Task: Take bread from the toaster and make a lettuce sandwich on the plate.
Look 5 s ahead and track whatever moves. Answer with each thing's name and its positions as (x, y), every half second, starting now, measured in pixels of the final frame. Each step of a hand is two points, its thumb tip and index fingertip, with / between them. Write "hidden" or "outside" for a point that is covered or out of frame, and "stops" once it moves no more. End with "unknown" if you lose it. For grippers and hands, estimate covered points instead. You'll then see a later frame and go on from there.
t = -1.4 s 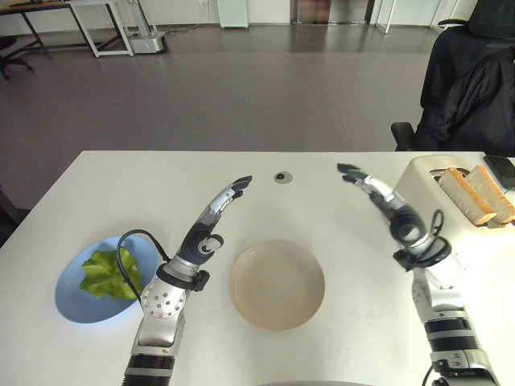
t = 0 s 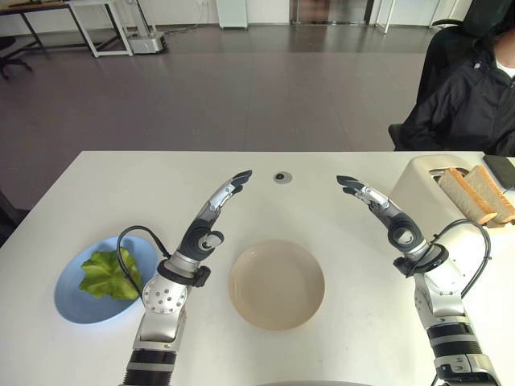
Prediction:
white bread slice: (488, 198) (488, 197) (487, 196) (486, 195) (494, 163) (425, 169) (314, 236) (269, 282) (266, 289) stops
left robot hand: (207, 244)/(250, 173) (210, 242)/(252, 172) (213, 240)/(255, 171) (216, 237)/(257, 170) (213, 236)/(253, 168) (196, 234)/(234, 158) (165, 258)/(193, 195) (136, 285)/(138, 243) (121, 293)/(110, 257) (110, 299)/(106, 267) (109, 300)/(111, 270)
right robot hand: (404, 238)/(337, 179) (433, 226)/(391, 182) (461, 214)/(445, 184) (490, 203)/(499, 187) (506, 181)/(502, 185) (450, 181)/(436, 172) (334, 233)/(320, 218) (300, 292)/(276, 262) (315, 313)/(282, 268) (319, 319)/(284, 271) (320, 323)/(284, 274)

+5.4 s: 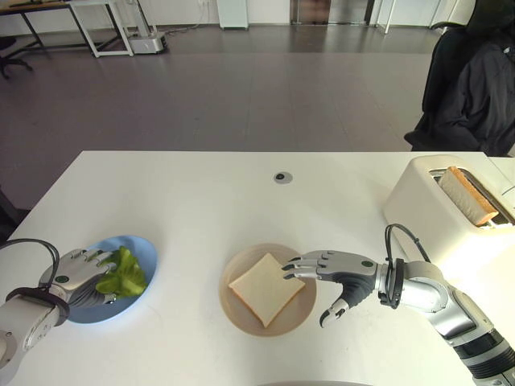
green lettuce leaf: (120, 273) (113, 282) (106, 261) (114, 264) (127, 280) (129, 281) (131, 282) (124, 273) (186, 281) (249, 290) (259, 283)
left robot hand: (114, 298)/(116, 266) (107, 292)/(113, 274) (81, 261)/(87, 249) (97, 261)/(101, 249) (130, 275)/(134, 254) (130, 278)/(133, 253) (144, 279)/(146, 254) (133, 266)/(139, 253) (191, 281)/(200, 268) (250, 295)/(261, 284) (271, 313)/(286, 276)
right robot hand: (321, 326)/(283, 277) (322, 328)/(282, 279) (321, 325)/(283, 276) (321, 322)/(283, 274) (321, 322)/(283, 273) (321, 322)/(283, 273) (321, 325)/(283, 275) (320, 325)/(283, 274) (329, 307)/(296, 258) (339, 288)/(308, 241) (338, 288)/(308, 241)

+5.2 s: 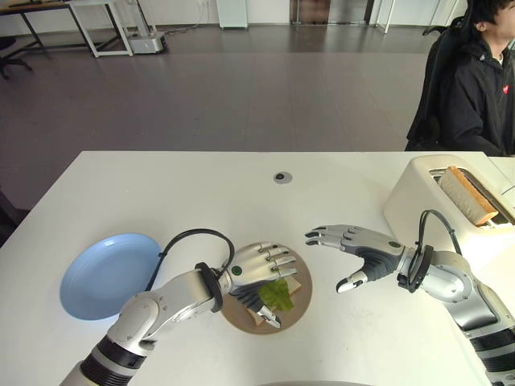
white bread slice: (263, 288) (263, 288) (263, 288) (263, 288) (263, 288) (263, 288) (263, 290) (270, 302) (279, 296) (285, 283) (289, 273)
white bread slice: (466, 200) (466, 200) (466, 199) (456, 190) (398, 188) (287, 281) (267, 280) (274, 285) (284, 281) (290, 269) (293, 258)
green lettuce leaf: (259, 281) (257, 278) (257, 278) (257, 278) (257, 278) (257, 278) (259, 278) (267, 287) (276, 283) (281, 271) (283, 260)
beige plate: (264, 288) (264, 288) (264, 288) (264, 288) (264, 288) (264, 288) (264, 289) (270, 300) (280, 294) (286, 280) (290, 270)
left robot hand: (279, 326)/(295, 271) (262, 264)/(271, 196) (247, 261)/(258, 201) (240, 260)/(250, 199) (220, 268)/(235, 201) (220, 337)/(255, 255) (228, 350)/(262, 271) (243, 355)/(269, 287) (260, 345)/(279, 287) (252, 336)/(266, 297) (229, 334)/(236, 323)
right robot hand: (337, 290)/(306, 243) (410, 213)/(413, 159) (453, 214)/(473, 184) (460, 197)/(468, 174) (418, 180)/(420, 156) (295, 263)/(285, 245) (271, 261)/(260, 246) (271, 265)/(261, 251) (300, 230)/(282, 211) (333, 248)/(313, 232) (355, 321)/(344, 313)

